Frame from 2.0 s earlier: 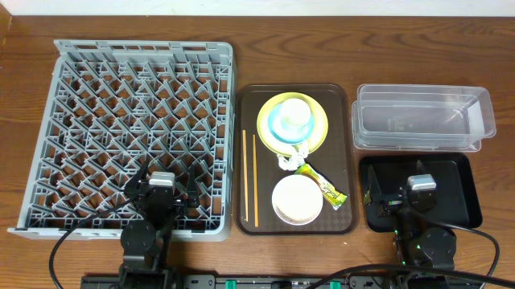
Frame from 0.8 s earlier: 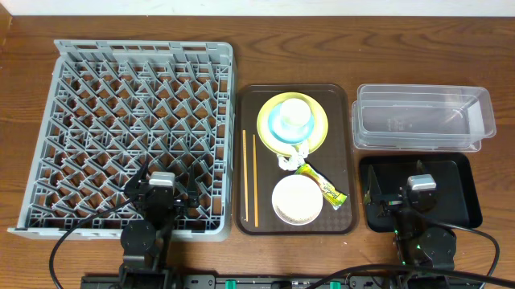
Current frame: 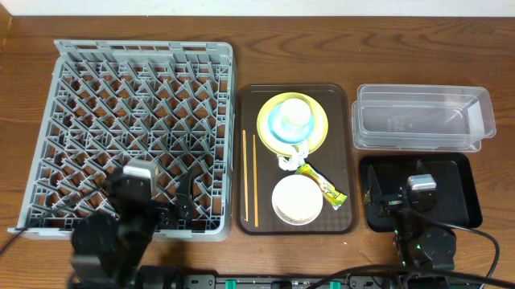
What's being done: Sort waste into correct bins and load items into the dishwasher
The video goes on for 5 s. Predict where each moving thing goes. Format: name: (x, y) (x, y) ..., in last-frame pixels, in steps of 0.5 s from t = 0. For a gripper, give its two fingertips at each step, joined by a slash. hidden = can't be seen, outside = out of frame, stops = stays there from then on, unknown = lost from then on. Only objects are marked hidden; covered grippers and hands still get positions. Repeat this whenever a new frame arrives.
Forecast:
wooden chopstick: (255, 181) (255, 181) (255, 181) (255, 181) (255, 181) (255, 181) (255, 181) (255, 181) (257, 181) (255, 160) (206, 124)
robot's left gripper: (144, 162)/(191, 169) (174, 153)/(213, 156) (190, 178)/(204, 174) (219, 182)/(236, 182) (242, 182)/(258, 184) (252, 173)/(262, 174) (254, 174)/(261, 174) (250, 179)/(257, 180) (255, 177)/(256, 177) (252, 154)/(254, 154) (203, 126)/(206, 126)

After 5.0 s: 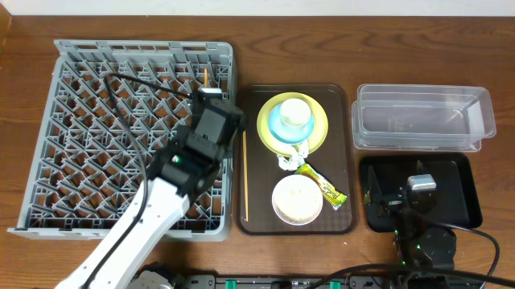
wooden chopstick: (206, 124) (211, 143) (213, 147) stops
wooden chopstick: (245, 175) (245, 175) (245, 175) (245, 175) (245, 175) (247, 175) (253, 175) (255, 171) (248, 157) (241, 143) (228, 132)
robot's left gripper: (203, 126)/(206, 126) (205, 134)/(212, 134) (202, 136)/(218, 136) (237, 169)/(241, 169) (242, 177)/(251, 177) (240, 176)/(249, 176) (245, 175)/(253, 175) (255, 175)/(263, 175) (258, 174)/(259, 174) (249, 158)/(251, 158) (220, 134)/(222, 135)

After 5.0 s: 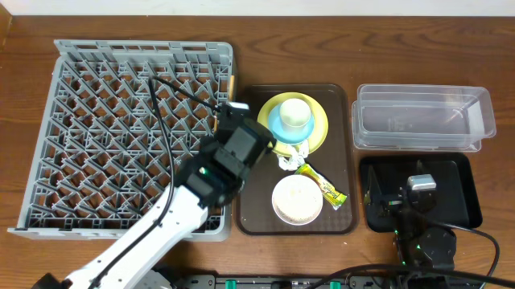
wooden chopstick: (228, 132) hidden hidden (212, 152) stops
robot's left gripper: (220, 134)/(222, 135) (208, 138)/(216, 139) (206, 138)/(225, 137) (155, 151)/(194, 141) (151, 153)/(193, 140) stops
robot's right gripper: (371, 167)/(415, 163) (371, 167)/(415, 163) (371, 167)/(415, 163) (371, 167)/(415, 163) (371, 167)/(415, 163) (371, 167)/(415, 163) (366, 167)/(406, 161) (368, 167)/(410, 164) (367, 163)/(385, 164) (334, 185)/(339, 185) (326, 188)/(330, 188)

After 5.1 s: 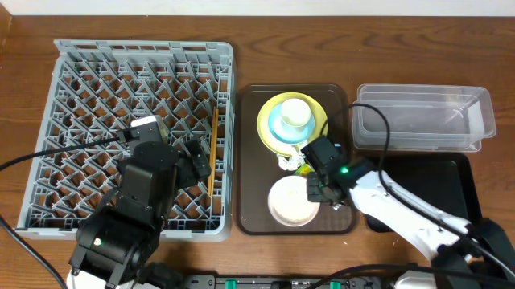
yellow-green snack wrapper: (321, 186) (319, 188) (319, 187) (318, 188) (315, 193) (316, 193) (316, 193) hidden hidden (417, 123) (418, 123)
white bowl with rice: (294, 201) (266, 210) stops
robot's right gripper: (317, 190)/(320, 190) (291, 194)/(296, 193) (313, 193)/(320, 189) (320, 190)/(326, 186) (318, 195)/(332, 188) (312, 191)/(328, 183) (316, 199)/(323, 195) (328, 163)/(328, 163) (428, 111)/(429, 111) (413, 88)/(436, 101) (302, 137)/(329, 135)

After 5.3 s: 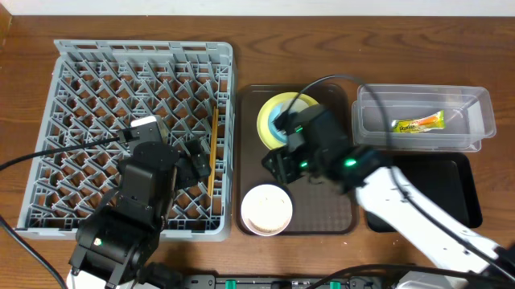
crumpled white tissue: hidden hidden hidden (346, 102) hidden hidden (426, 131) stops
white bowl with rice: (266, 210) (266, 210) (266, 210) (266, 210) (266, 210) (266, 210) (266, 210) (270, 207) (292, 197) (307, 188) (315, 183)
robot's right gripper: (265, 162)/(278, 157) (290, 159)/(306, 159) (299, 167)/(299, 167) (343, 125)/(343, 125) (416, 120)/(421, 124) (368, 119)/(399, 126) (289, 179)/(305, 173) (280, 199)/(286, 196) (315, 187)/(318, 186) (335, 166)/(343, 164) (290, 197)/(302, 190)

